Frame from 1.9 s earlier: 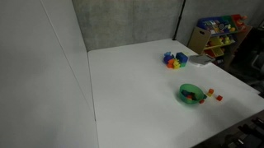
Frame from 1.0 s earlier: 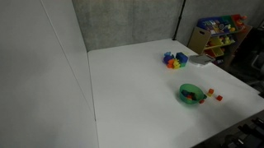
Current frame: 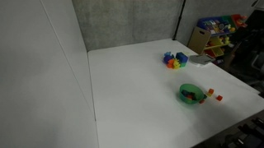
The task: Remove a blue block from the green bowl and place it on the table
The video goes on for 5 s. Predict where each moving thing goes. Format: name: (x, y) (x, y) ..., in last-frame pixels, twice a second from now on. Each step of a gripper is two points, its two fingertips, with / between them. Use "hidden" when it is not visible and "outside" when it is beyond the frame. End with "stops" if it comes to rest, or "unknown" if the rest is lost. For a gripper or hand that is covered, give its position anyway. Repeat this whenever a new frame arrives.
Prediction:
gripper: (238, 53)/(228, 53) (224, 66)/(212, 67) (217, 76)/(204, 75) (216, 76)/(203, 76) (207, 82)/(194, 80) (200, 85)/(188, 83) (197, 87)/(185, 85) (194, 89)/(185, 88) (192, 90)/(184, 89) (191, 90)/(183, 89) (188, 92)/(184, 91)

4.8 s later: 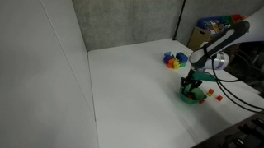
dark blue block: (185, 93) (185, 92) (188, 88) (198, 83) (210, 84) (221, 89) (225, 94) (225, 96) (224, 97) (228, 101) (231, 104)
gripper: (190, 91)/(183, 90) (188, 92)/(184, 91) (189, 87)/(186, 87) (200, 82)/(197, 81) (214, 84)/(210, 83) (226, 90)/(222, 89) (229, 94)/(225, 93) (229, 97)/(224, 96) (227, 97)/(223, 96) (231, 96)/(219, 94) (230, 91)/(216, 88)

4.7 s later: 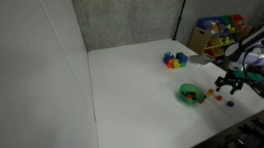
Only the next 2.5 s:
gripper: (231, 95)/(218, 92) (227, 86)/(214, 84) (220, 76)/(208, 77) (221, 68)/(208, 72) (232, 69)/(220, 72) (247, 63)/(234, 66)

